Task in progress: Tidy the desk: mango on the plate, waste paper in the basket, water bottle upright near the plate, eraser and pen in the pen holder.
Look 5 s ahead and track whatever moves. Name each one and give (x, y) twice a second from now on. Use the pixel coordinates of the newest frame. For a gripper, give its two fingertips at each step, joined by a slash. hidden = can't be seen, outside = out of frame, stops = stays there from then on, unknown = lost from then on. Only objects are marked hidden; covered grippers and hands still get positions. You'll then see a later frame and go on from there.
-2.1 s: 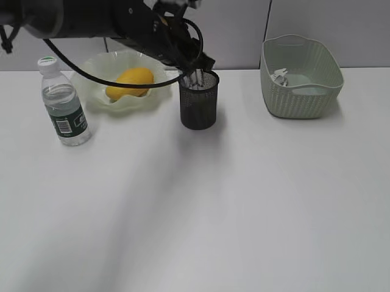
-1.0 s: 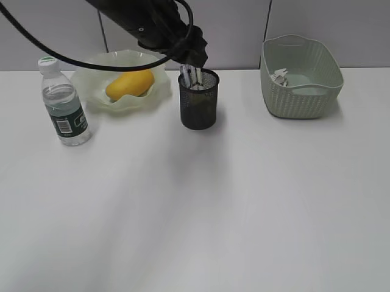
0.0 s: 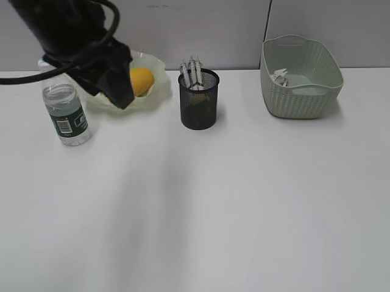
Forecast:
robot's left gripper: (97, 89)/(122, 101) outside/(4, 198) outside stops

